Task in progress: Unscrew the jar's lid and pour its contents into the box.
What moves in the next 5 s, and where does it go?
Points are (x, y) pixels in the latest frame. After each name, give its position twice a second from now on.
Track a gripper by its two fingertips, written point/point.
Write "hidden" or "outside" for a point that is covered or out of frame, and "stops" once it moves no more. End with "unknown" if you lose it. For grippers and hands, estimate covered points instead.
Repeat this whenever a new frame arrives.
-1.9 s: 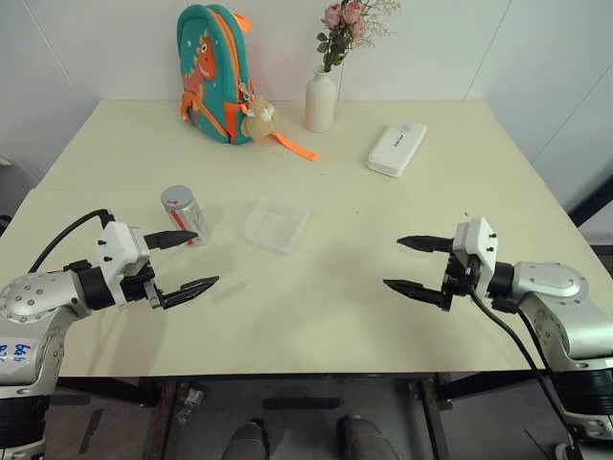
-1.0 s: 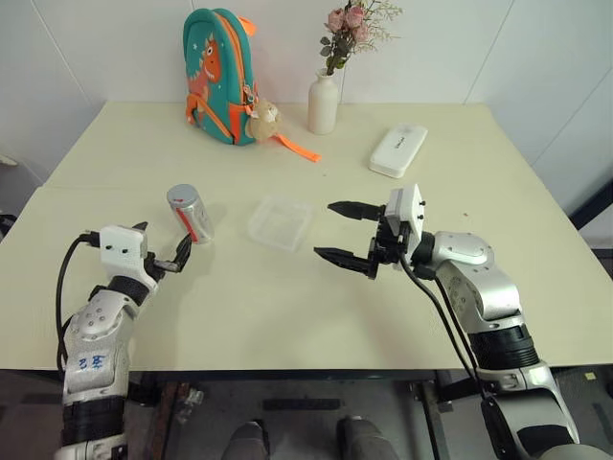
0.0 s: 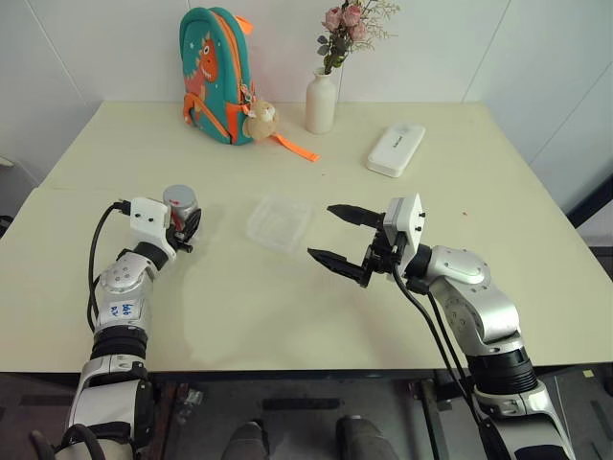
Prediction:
silver can-shaped jar: (188, 218) (222, 230) (256, 243) (263, 245) (263, 244) (271, 249) (271, 249) (268, 247) (267, 239) stops
round gray jar lid: (179, 197) (215, 209) (251, 220) (258, 222) (258, 221) (268, 227) (268, 227) (265, 225) (264, 217) stops
left gripper: (167, 204)/(201, 209) (209, 218)/(235, 231) (252, 232)/(268, 252) (261, 235)/(277, 255) (262, 233)/(278, 253) (271, 234)/(290, 256) (272, 232)/(292, 255) (270, 230)/(290, 253) (269, 222)/(287, 246) stops
right gripper: (327, 208)/(307, 249) (287, 201)/(267, 244) (247, 194)/(227, 238) (250, 196)/(225, 237) (248, 200)/(226, 234) (249, 211)/(244, 245) (254, 206)/(256, 244) (259, 196)/(264, 240) (244, 191)/(243, 240) (238, 182)/(232, 229) (248, 180)/(244, 227)

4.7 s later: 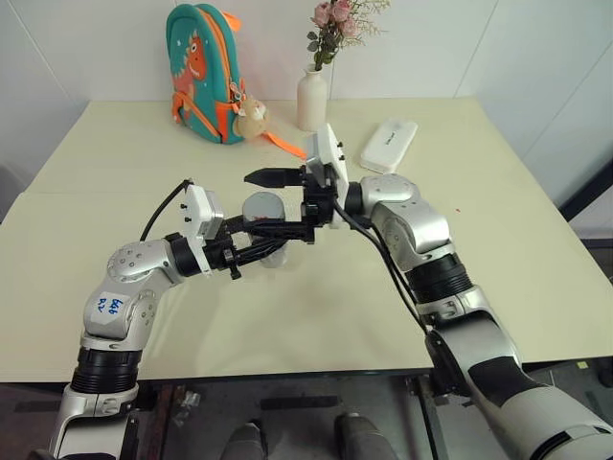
right gripper: (243, 178)/(239, 225) (251, 181)/(248, 228) (254, 183)/(252, 231) (243, 185)/(241, 233) (254, 186)/(252, 233) (266, 187)/(264, 234) (258, 188)/(257, 235) (250, 190)/(249, 236) (246, 193)/(245, 239) (245, 189)/(244, 235) (244, 185)/(243, 232)

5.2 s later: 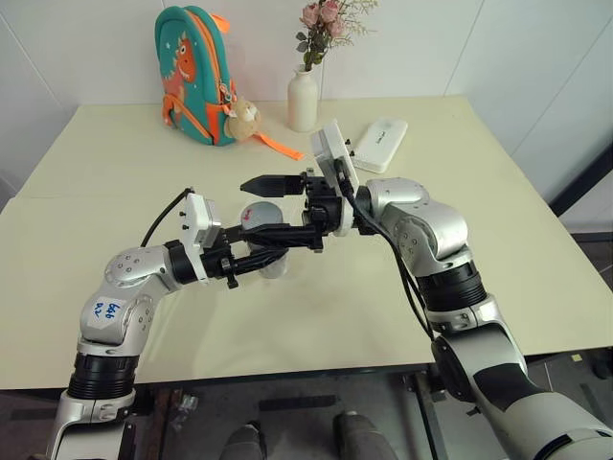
silver can-shaped jar: (266, 243) (266, 243) (266, 243) (265, 242) (265, 242) (266, 244) (265, 243) (264, 241) (246, 237) (236, 220) (219, 188)
round gray jar lid: (262, 218) (262, 218) (262, 218) (261, 217) (261, 216) (262, 218) (261, 217) (262, 192) (336, 221) (370, 248) (377, 258)
left gripper: (269, 226)/(288, 248) (269, 226)/(288, 248) (269, 226)/(288, 248) (268, 224)/(288, 246) (268, 224)/(288, 246) (269, 227)/(288, 249) (268, 225)/(288, 247) (267, 223)/(287, 245) (249, 221)/(270, 243) (239, 206)/(260, 225) (221, 175)/(241, 192)
right gripper: (239, 187)/(239, 234) (241, 194)/(239, 239) (242, 196)/(239, 238) (240, 194)/(237, 228) (242, 189)/(238, 218) (242, 192)/(238, 233) (240, 199)/(237, 235) (243, 176)/(239, 198) (327, 206)/(315, 227) (372, 224)/(353, 245) (348, 207)/(329, 238)

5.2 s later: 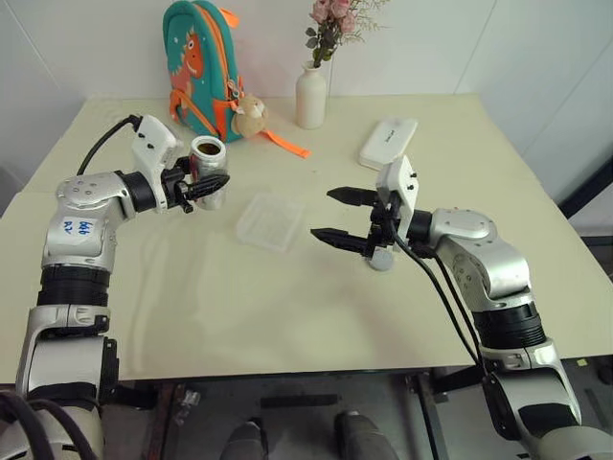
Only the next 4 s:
silver can-shaped jar: (209, 173) (228, 175) (252, 155) (257, 149) (207, 152) (162, 187) (131, 211) (126, 214) (125, 215)
small brown pellet: hidden hidden hidden (274, 218) (271, 218) (269, 218) (266, 219) (261, 219) (261, 219)
left gripper: (211, 161)/(230, 177) (218, 164)/(242, 184) (248, 169)/(271, 149) (255, 164)/(278, 145) (216, 163)/(204, 134) (155, 183)/(170, 174) (111, 204)/(146, 208) (89, 239)/(135, 245) (153, 230)/(181, 266)
right gripper: (327, 193)/(310, 231) (337, 216)/(318, 248) (333, 213)/(312, 243) (330, 213)/(308, 241) (331, 214)/(309, 241) (334, 212)/(313, 242) (337, 208)/(316, 239) (339, 203)/(318, 238) (351, 211)/(339, 254)

